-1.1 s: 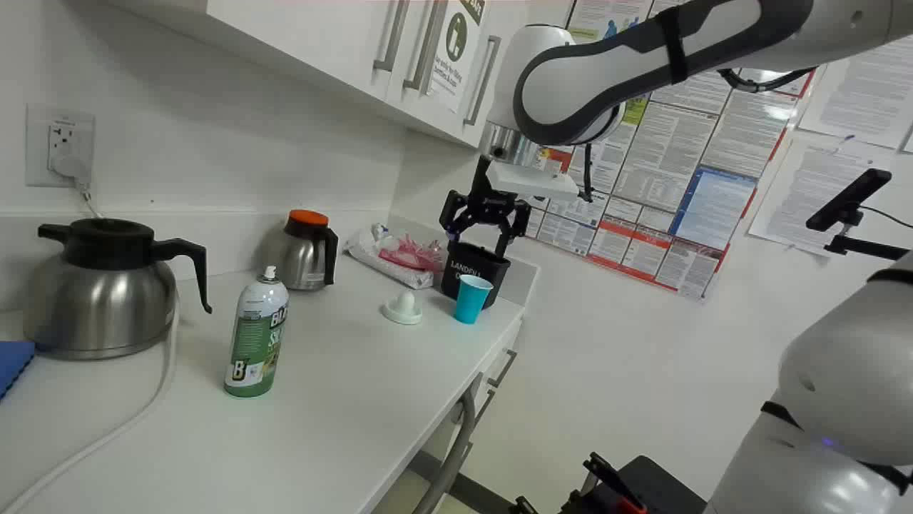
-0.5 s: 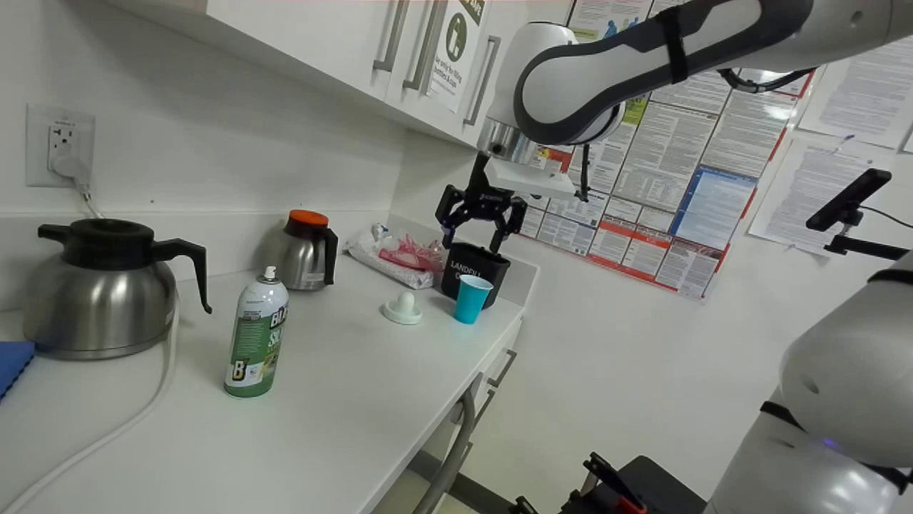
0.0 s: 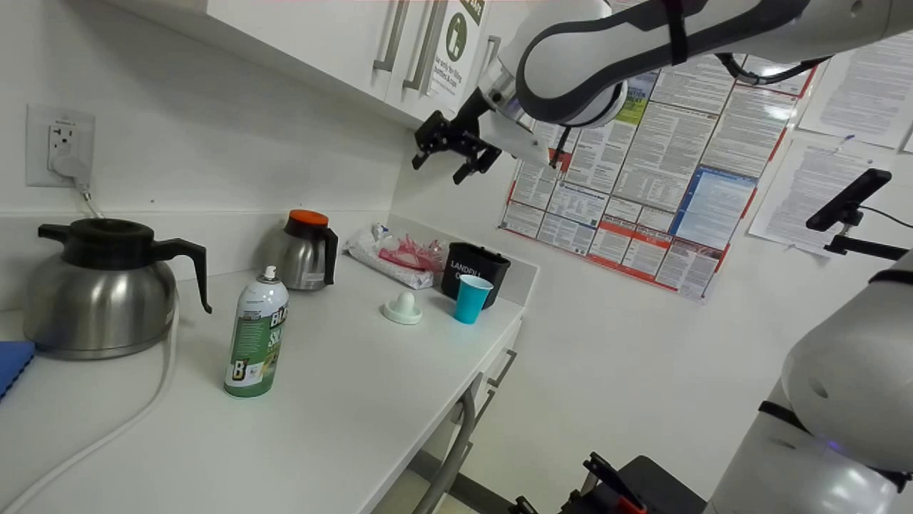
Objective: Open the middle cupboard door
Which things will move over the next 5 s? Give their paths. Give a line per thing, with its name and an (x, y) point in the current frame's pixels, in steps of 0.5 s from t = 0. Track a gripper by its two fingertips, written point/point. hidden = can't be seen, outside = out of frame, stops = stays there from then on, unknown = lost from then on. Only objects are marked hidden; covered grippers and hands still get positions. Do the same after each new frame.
white cupboard door with sign: (439, 59) (439, 59) (439, 59) (439, 59) (439, 59) (441, 59) (442, 59) (448, 59) (469, 63) (504, 67) (509, 69)
gripper: (453, 179)/(416, 165) (447, 105)/(417, 90) (447, 100)/(417, 85) (448, 84)/(419, 66) (438, 57)/(410, 30) (437, 40)/(421, 24) (430, 33)/(424, 27) (444, 37)/(440, 32) (482, 51)/(480, 46) (534, 73)/(535, 70) (538, 77)/(539, 73)

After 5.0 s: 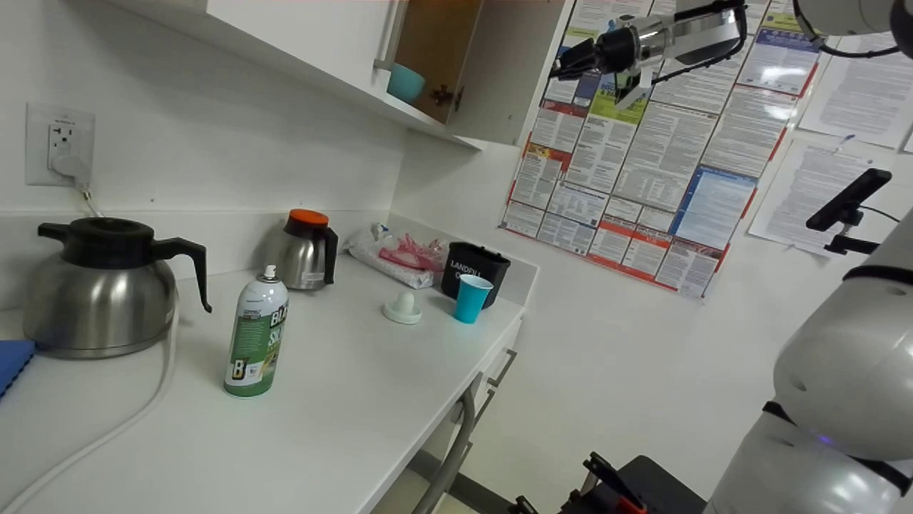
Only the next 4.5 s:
white cupboard door with sign: (509, 69) (517, 71) (518, 72) (511, 70) (507, 69) (510, 69) (523, 73) (536, 77) stops
gripper: (538, 77)/(539, 73) (553, 78)/(554, 62) (578, 69)/(568, 42) (576, 57)/(556, 32) (576, 55)/(553, 29) (580, 56)/(556, 32) (633, 93)/(609, 74) (630, 119)/(605, 107) (593, 159)/(565, 153) (577, 178)/(550, 173)

